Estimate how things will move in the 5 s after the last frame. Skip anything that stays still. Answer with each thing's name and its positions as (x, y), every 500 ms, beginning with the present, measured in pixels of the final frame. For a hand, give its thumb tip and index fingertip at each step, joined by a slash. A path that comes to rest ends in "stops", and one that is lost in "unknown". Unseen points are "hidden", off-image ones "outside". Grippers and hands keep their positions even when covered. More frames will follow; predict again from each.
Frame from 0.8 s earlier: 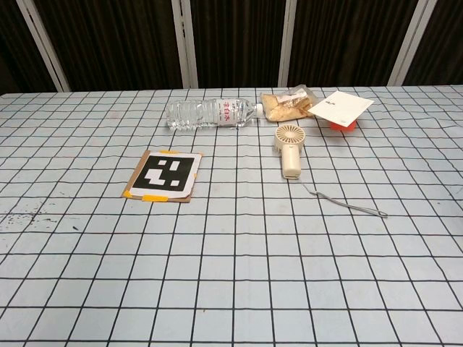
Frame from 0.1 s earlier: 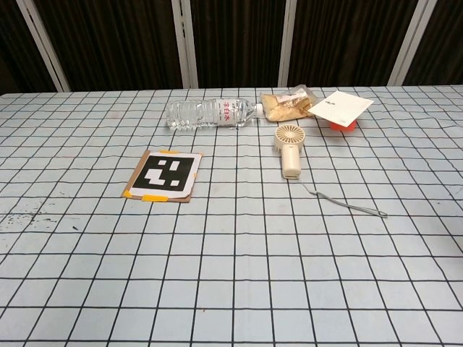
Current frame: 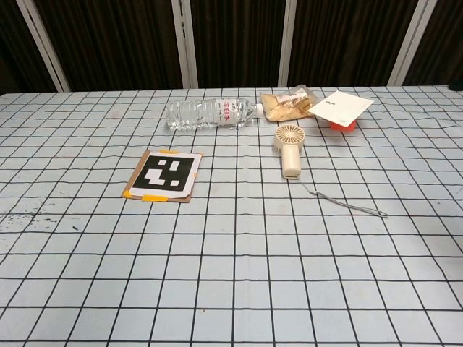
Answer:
five-fingered robot hand: outside (357, 147)/(323, 122) (323, 162)/(297, 141) (320, 162)/(295, 142) (317, 163)/(293, 143) (317, 167)/(293, 144) (311, 167)/(288, 145) (310, 162)/(287, 141) (313, 166)/(290, 143) (315, 172)/(292, 147) (310, 162)/(287, 141)

